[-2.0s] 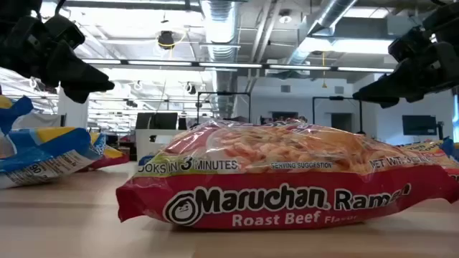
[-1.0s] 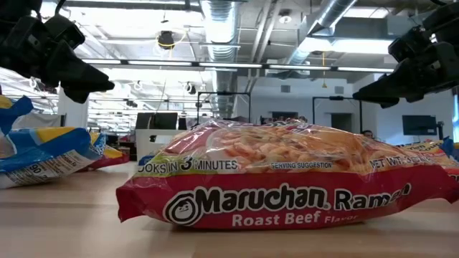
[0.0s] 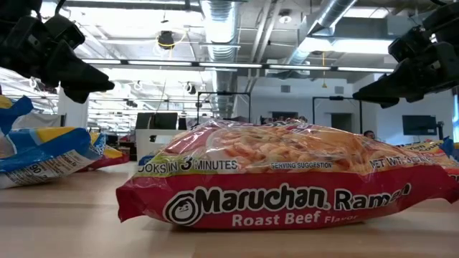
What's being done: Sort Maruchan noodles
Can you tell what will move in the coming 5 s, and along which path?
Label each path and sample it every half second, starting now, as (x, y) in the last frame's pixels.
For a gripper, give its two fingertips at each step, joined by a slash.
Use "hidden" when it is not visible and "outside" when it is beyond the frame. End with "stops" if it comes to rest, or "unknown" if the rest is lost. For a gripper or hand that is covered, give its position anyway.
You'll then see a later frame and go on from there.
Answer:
robot's left gripper: (112, 88)/(107, 82) (115, 88)/(111, 82) (124, 69)/(125, 60) (124, 63)/(125, 54) (117, 32)/(115, 23) (114, 40)/(107, 24) (117, 88)/(88, 68) (114, 137)/(78, 123) (101, 163)/(60, 143) (89, 165)/(59, 147) (72, 151)/(71, 150)

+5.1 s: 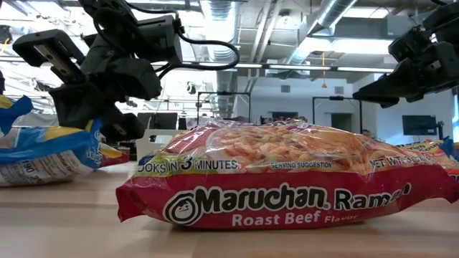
blue and yellow ramen packet: (40, 155) (95, 131) (151, 76) (181, 71) (186, 96) (185, 122) (186, 132) stops
robot's left gripper: (71, 150)/(71, 150) (115, 102)/(115, 102) (154, 51)/(154, 51) (179, 54)/(179, 54) (183, 85)/(183, 85) (187, 110)/(187, 110) (185, 118)/(185, 118) (181, 121)/(184, 119) (177, 125)/(186, 118) (174, 116)/(183, 109) (156, 110)/(165, 105)

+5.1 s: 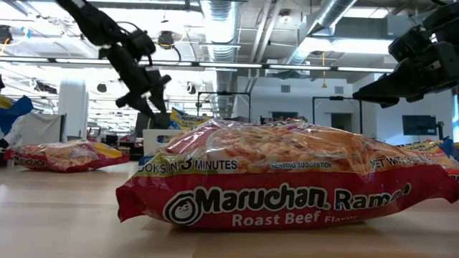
blue and yellow ramen packet: (186, 131) (187, 133) (189, 137) (189, 140) stops
robot's left gripper: (156, 118)/(166, 114) (169, 131)/(179, 125) (166, 139)/(176, 133) (170, 130)/(180, 124) (176, 119)/(184, 112) (174, 115)/(180, 116) (174, 118)/(179, 118) (175, 125)/(180, 126) (178, 125)/(185, 127) (169, 132)/(177, 133) (173, 118)/(181, 117)

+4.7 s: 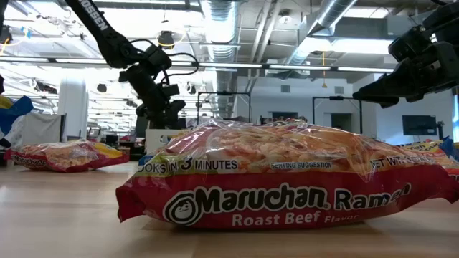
robot's left gripper: (171, 128)/(179, 128) (178, 100)/(186, 98) (194, 73)/(198, 64) (211, 48)/(213, 33) (209, 43)/(216, 23) (212, 28)/(220, 4) (211, 27)/(219, 5) (211, 26)/(218, 2) (210, 29)/(216, 6) (206, 36)/(213, 13) (204, 38)/(212, 17)
robot's right gripper: (360, 94)/(353, 98) (360, 94)/(353, 98) (360, 94)/(353, 98) (360, 94)/(353, 98) (356, 78)/(351, 87) (359, 1)/(353, 16) outside (291, 12)/(292, 17) (282, 59)/(274, 61) (293, 110)/(275, 106) (300, 156)/(282, 148)

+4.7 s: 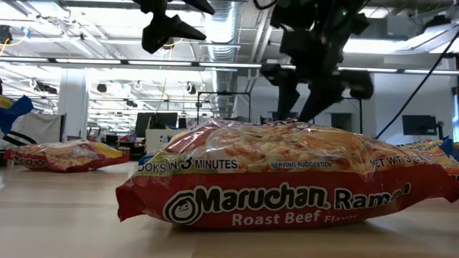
red ramen packet: (283, 140) (284, 137) (286, 133) (286, 102) (301, 96) (313, 116) (310, 128) hidden hidden hidden hidden
robot's left gripper: (205, 37)/(212, 15) (203, 41)/(210, 20) (200, 46)/(208, 26) (201, 52)/(209, 34) (201, 61)/(210, 48) (195, 71)/(204, 62) (189, 77)/(199, 69) stops
robot's right gripper: (295, 131)/(276, 124) (297, 154)/(287, 150) (286, 125)/(286, 125) (284, 87)/(284, 87) (300, 84)/(300, 84) (307, 105)/(307, 105) (305, 120)/(305, 119) (304, 133)/(303, 132) (301, 133)/(300, 129) (299, 133)/(298, 128) (300, 127)/(300, 122)

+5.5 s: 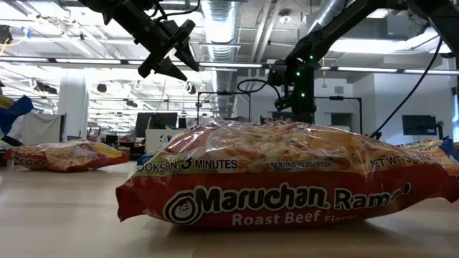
robot's left gripper: (187, 78)/(197, 70) (187, 78)/(197, 70) (187, 78)/(197, 70) (187, 78)/(197, 70) (188, 78)/(198, 70) (181, 69)/(189, 55) (147, 43)/(150, 14) (110, 50)/(106, 18) (141, 75)/(137, 40) (216, 110)/(218, 72) (235, 118)/(241, 102)
robot's right gripper: (304, 137)/(305, 132) (303, 131)/(303, 125) (299, 126)/(300, 121) (309, 121)/(309, 115) (302, 106)/(304, 101) (293, 58)/(298, 58) (291, 25)/(296, 31) (289, 1)/(294, 13) outside/(294, 9) stops

